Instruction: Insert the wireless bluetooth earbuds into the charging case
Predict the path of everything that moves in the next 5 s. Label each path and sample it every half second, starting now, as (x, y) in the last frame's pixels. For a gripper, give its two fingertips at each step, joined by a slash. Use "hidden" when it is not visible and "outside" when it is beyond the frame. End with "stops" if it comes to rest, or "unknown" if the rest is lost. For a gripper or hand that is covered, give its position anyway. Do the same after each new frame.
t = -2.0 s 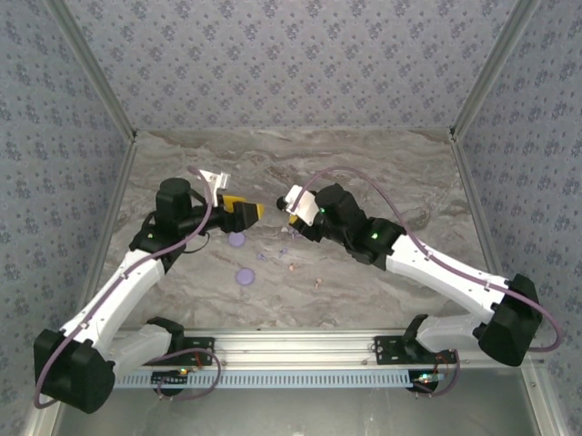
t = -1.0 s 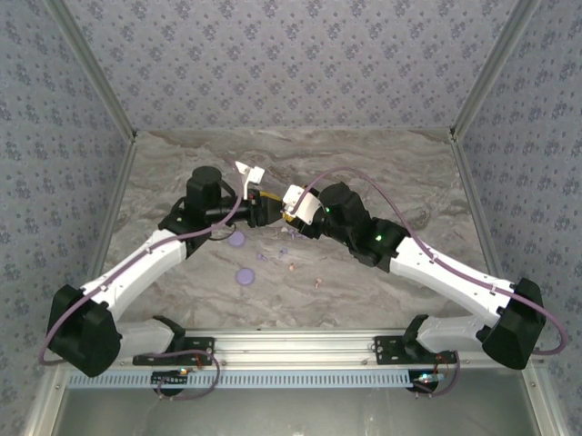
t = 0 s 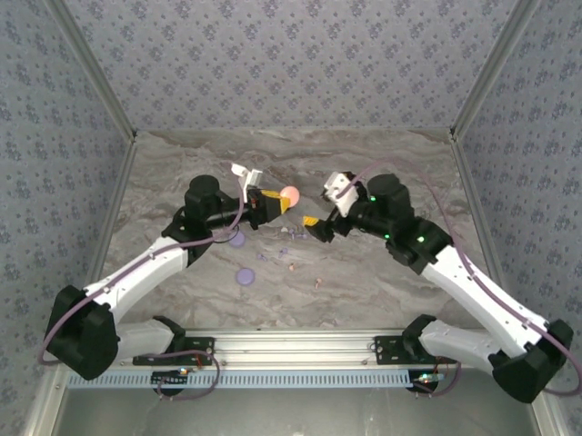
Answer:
pink round charging case: (289, 196) (289, 190) (291, 192) (292, 194) (293, 197) (292, 197) (291, 197) (293, 198) (281, 198) (258, 198) (252, 198)
robot's left gripper: (286, 199)/(288, 201) (286, 192)/(287, 195) (289, 195)/(290, 198) (289, 196)/(291, 200) (290, 199)/(292, 203) (289, 199)/(291, 203) (289, 198)/(290, 202) (291, 202)/(293, 205) (281, 200)/(284, 203) (253, 204)/(257, 206) (250, 203)/(254, 206)
robot's right gripper: (305, 217)/(328, 185) (308, 202)/(329, 179) (300, 192)/(321, 170) (298, 182)/(320, 163) (302, 180)/(324, 163) (301, 190)/(321, 170) (296, 194)/(315, 176) (296, 186)/(316, 169) (317, 184)/(338, 171) (308, 252)/(326, 246) (313, 278)/(328, 273)

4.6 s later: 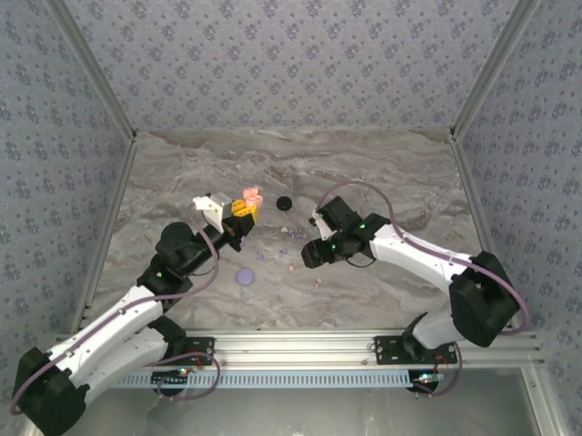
pink round charging case: (253, 198) (252, 198) (252, 198) (256, 199) (270, 200) (290, 197) (291, 198) (290, 197) (290, 197) (286, 195) (267, 196)
pink earbud: (317, 282) hidden hidden hidden hidden hidden hidden hidden hidden hidden (270, 198)
robot's left gripper: (251, 204)/(255, 206) (250, 204)/(254, 206) (251, 204)/(254, 206) (251, 204)/(255, 206) (268, 206)/(271, 209) (289, 202)/(291, 206) (289, 202)/(292, 206) (289, 202)/(291, 206) (289, 202)/(291, 206) (289, 201)/(291, 205) (264, 200)/(268, 203)
robot's right gripper: (308, 259)/(325, 253) (313, 280)/(328, 275) (316, 283)/(326, 280) (318, 279)/(324, 277) (322, 214)/(328, 213) (302, 183)/(308, 181) (294, 188)/(300, 186) (296, 190)/(301, 188) (293, 194)/(299, 191) (294, 193)/(308, 188) (308, 218)/(322, 214)

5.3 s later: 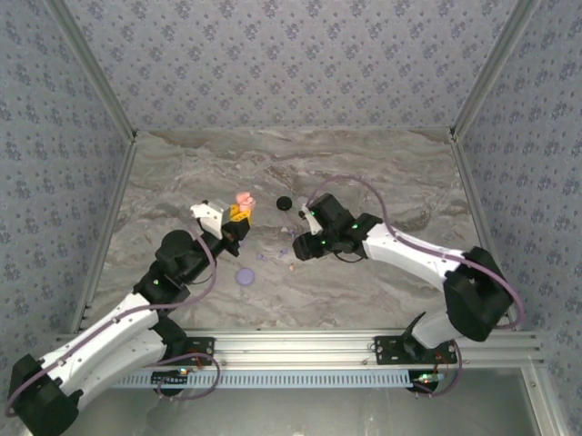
pink round charging case: (246, 202) (237, 202) (237, 202) (237, 202) (237, 202) (237, 202) (236, 202) (236, 202) (236, 202) (247, 201) (266, 199)
pink earbud: (249, 203) (241, 203) (241, 203) (241, 203) (241, 203) (240, 203) (239, 203) (239, 203) (239, 203) (251, 202) (270, 201)
robot's left gripper: (244, 208)/(248, 210) (236, 209)/(241, 211) (236, 209)/(240, 211) (236, 209)/(240, 211) (237, 209)/(241, 211) (236, 209)/(240, 211) (236, 209)/(240, 211) (235, 209)/(239, 210) (235, 209)/(239, 210) (238, 207)/(242, 210) (265, 204)/(268, 206)
robot's right gripper: (298, 249)/(312, 244) (278, 262)/(290, 255) (279, 266)/(291, 259) (283, 280)/(295, 272) (287, 279)/(300, 271) (278, 268)/(292, 259) (288, 273)/(300, 264) (283, 269)/(296, 260) (286, 273)/(293, 269) (287, 253)/(292, 250) (292, 186)/(298, 183)

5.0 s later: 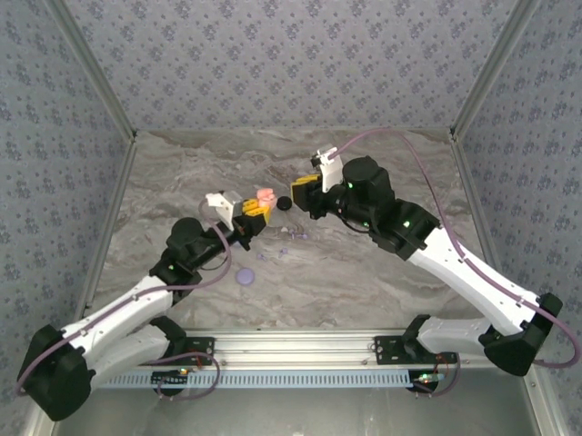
pink round charging case: (266, 199) (278, 197) (285, 196) (285, 197) (285, 198) (286, 198) (286, 197) (288, 198) (291, 199) (288, 196) (276, 186)
pink earbud: (270, 201) hidden hidden hidden hidden hidden (289, 201) hidden hidden hidden hidden
robot's left gripper: (265, 204)/(268, 207) (283, 201)/(285, 204) (284, 202)/(286, 205) (284, 203)/(287, 206) (284, 203)/(287, 207) (284, 203)/(287, 207) (284, 202)/(287, 206) (286, 201)/(288, 205) (289, 202)/(291, 205) (290, 203)/(292, 207) (273, 189)/(276, 191)
robot's right gripper: (292, 186)/(298, 183) (284, 186)/(290, 182) (279, 188)/(284, 185) (280, 191)/(285, 188) (281, 192)/(287, 189) (281, 197)/(287, 193) (286, 187)/(305, 177) (279, 200)/(297, 189) (281, 203)/(295, 188) (286, 208)/(302, 192) (333, 195)/(364, 191)

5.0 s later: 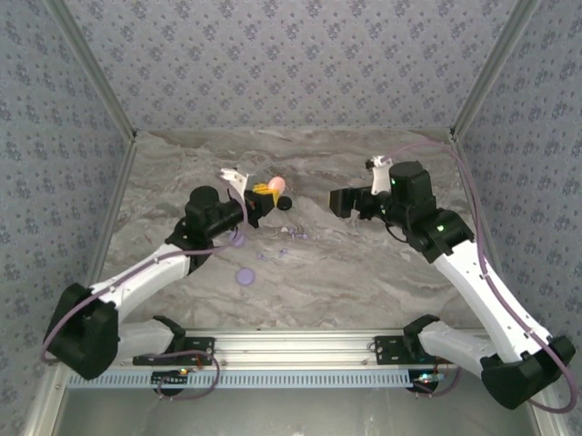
pink round charging case: (276, 186) (266, 188) (265, 201) (264, 203) (264, 203) (264, 203) hidden hidden hidden hidden (264, 203)
purple round charging case: (236, 239) (236, 239) (236, 239) (236, 239) (236, 239) (236, 239) (237, 239) (239, 239) (246, 231) (257, 218) (267, 205)
robot's left gripper: (274, 189)/(277, 191) (265, 191)/(268, 190) (266, 203)/(269, 202) (256, 203)/(266, 200) (221, 190)/(238, 185) (173, 212)/(195, 196) (154, 222)/(177, 203) (155, 225)/(178, 205) (156, 226)/(179, 206) (157, 225)/(180, 205) (187, 207)/(205, 195)
robot's right gripper: (332, 195)/(363, 190) (344, 203)/(375, 204) (345, 206)/(376, 208) (343, 208)/(374, 209) (309, 226)/(338, 219) (246, 229)/(272, 213) (222, 232)/(245, 217) (229, 236)/(247, 223) (233, 243)/(250, 231) (238, 243)/(250, 234) (259, 211)/(271, 200)

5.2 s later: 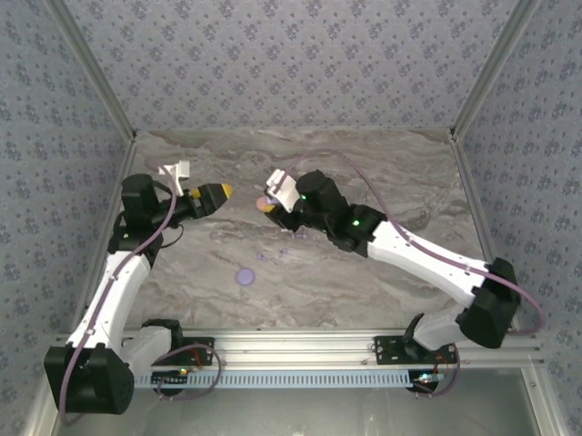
purple round charging case: (271, 200) hidden hidden hidden (285, 197) (286, 197) (282, 196) (273, 196) (261, 197) (249, 200) (249, 202)
robot's left gripper: (215, 192)/(229, 188) (257, 191)/(264, 197) (271, 199)/(276, 205) (278, 205)/(279, 207) (277, 199)/(278, 201) (283, 198)/(285, 201) (282, 197)/(284, 200) (282, 198)/(284, 202) (256, 202)/(259, 206) (247, 206)/(250, 209) (246, 208)/(249, 211)
robot's right gripper: (269, 206)/(280, 191) (276, 209)/(285, 191) (275, 210)/(283, 191) (273, 212)/(282, 191) (287, 215)/(308, 178) (295, 201)/(317, 173) (295, 190)/(319, 167) (302, 180)/(328, 160) (306, 205)/(326, 198) (288, 223)/(303, 217) (286, 230)/(298, 224)

